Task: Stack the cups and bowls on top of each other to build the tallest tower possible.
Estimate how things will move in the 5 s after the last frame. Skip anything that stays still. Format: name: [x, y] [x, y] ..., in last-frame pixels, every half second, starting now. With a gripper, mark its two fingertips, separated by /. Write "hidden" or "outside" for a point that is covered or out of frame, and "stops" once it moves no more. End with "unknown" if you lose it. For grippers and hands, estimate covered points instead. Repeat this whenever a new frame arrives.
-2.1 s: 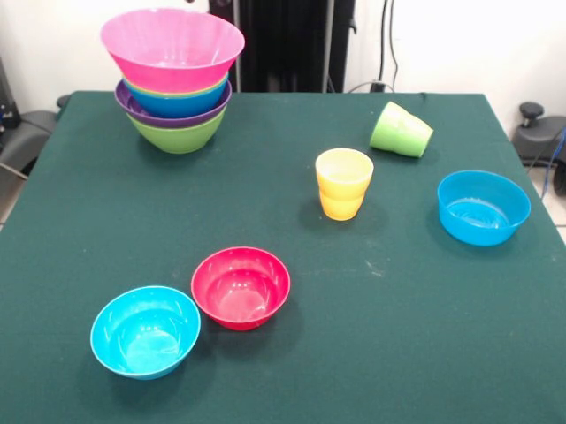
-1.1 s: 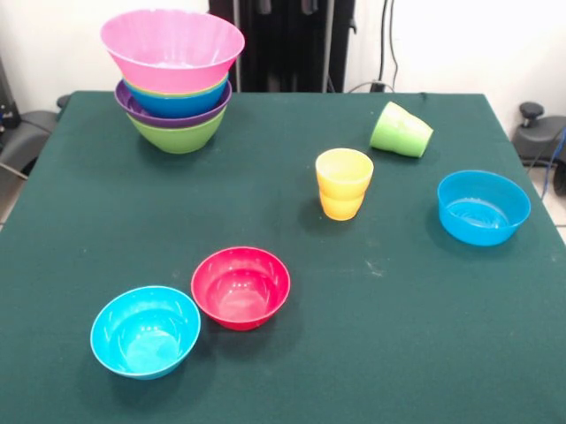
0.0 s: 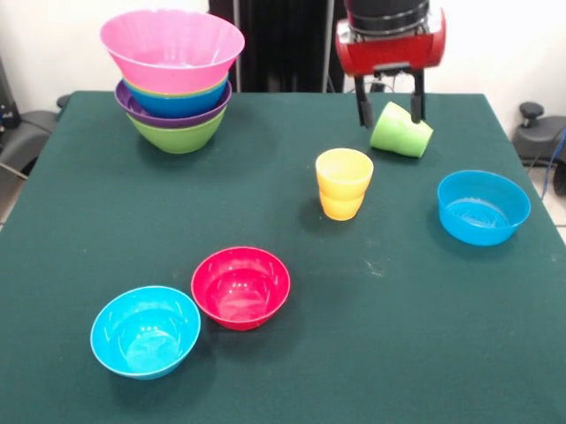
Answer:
gripper: [418, 122]/[380, 125] [411, 152]/[373, 155] [406, 163]/[369, 166] [404, 168]/[366, 170] [385, 183]/[345, 183] [361, 230]/[320, 227] [335, 280]/[294, 278] [335, 290]/[295, 290] [324, 287]/[285, 287] [305, 283]/[267, 283] [312, 285]/[275, 285]

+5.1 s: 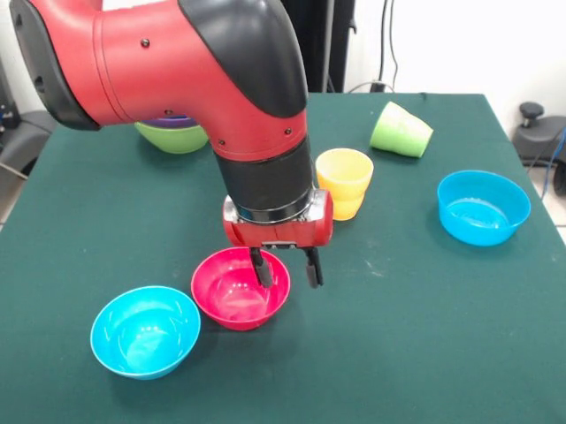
small red bowl: [241, 288] [241, 288] [241, 288] [238, 289] [233, 291] [220, 291] [221, 230] [233, 170] [249, 121] [243, 72] [225, 26]
small turquoise bowl: [145, 332] [145, 332] [145, 332] [144, 333] [140, 334] [128, 338] stops
gripper: [314, 286]/[277, 286] [315, 290]/[280, 290] [313, 291]/[278, 291] [311, 296]/[277, 296] [281, 298]/[277, 298] [265, 284]/[265, 284] [267, 215]/[267, 215] [284, 146]/[284, 146] [296, 106]/[296, 106] [283, 58]/[283, 58] [260, 10]/[260, 10]

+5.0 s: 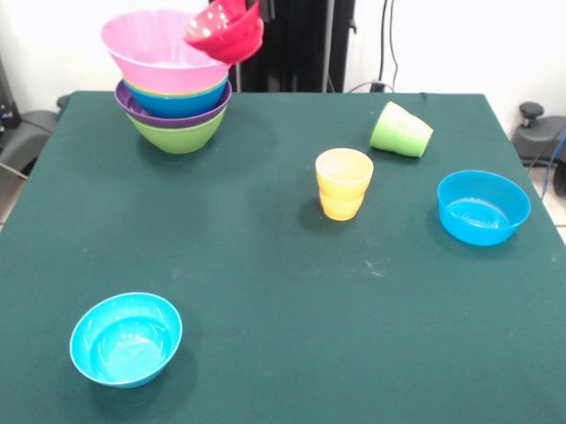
small red bowl: [225, 26] [218, 2] [211, 4] [218, 35] [214, 43] [198, 43] [185, 35] [184, 28] [186, 25] [180, 31] [180, 48]
gripper: [261, 13]/[261, 13] outside outside [251, 25]/[251, 25] [249, 32]/[249, 32] [230, 29]/[230, 29] [212, 20]/[212, 20] [216, 14]/[216, 14] [221, 12]/[221, 12] [206, 12]/[206, 12] [219, 20]/[193, 16]

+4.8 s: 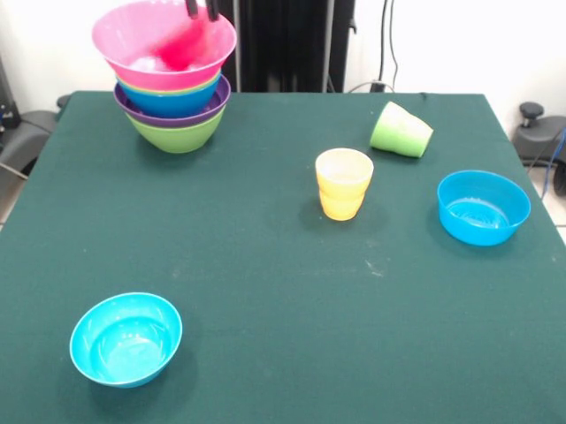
small red bowl: [180, 46] [182, 51] [183, 55] [187, 56] [193, 58] [196, 58] [198, 57] [189, 57] [171, 57] [168, 61] [170, 63]
large pink bowl: [164, 47] [164, 47] [164, 47] [164, 47] [165, 47] [170, 49] [172, 50] [165, 49] [152, 49] [160, 55] [165, 57]
gripper: [215, 18]/[198, 15] [217, 21]/[191, 18] [219, 25]/[194, 22] [240, 38]/[214, 37] [257, 50]/[232, 50] [259, 51]/[235, 51] [260, 52]/[235, 52] [250, 49]/[225, 49] [206, 23]/[181, 20] outside outside

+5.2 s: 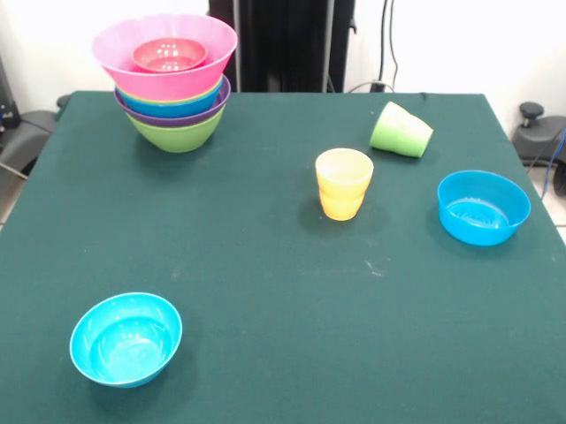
gripper: outside outside [358, 19]/[317, 22] [360, 79]/[318, 83] [357, 101]/[317, 104] [370, 108]/[330, 111] [366, 113]/[326, 115] [365, 124]/[326, 125] [377, 143]/[341, 144] [366, 149]/[332, 149] [354, 165]/[321, 164]

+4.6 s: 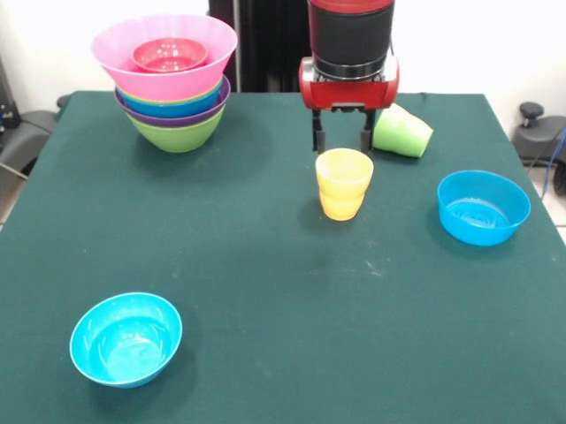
gripper: [362, 151]/[328, 150] [354, 168]/[322, 167] [359, 172]/[327, 171] [354, 161]/[322, 159] [366, 129]/[331, 126] [371, 111]/[337, 108] [375, 121]/[341, 118] [382, 136]/[349, 133] [384, 137]/[352, 133] [373, 153]/[343, 150] [371, 161]/[342, 158]

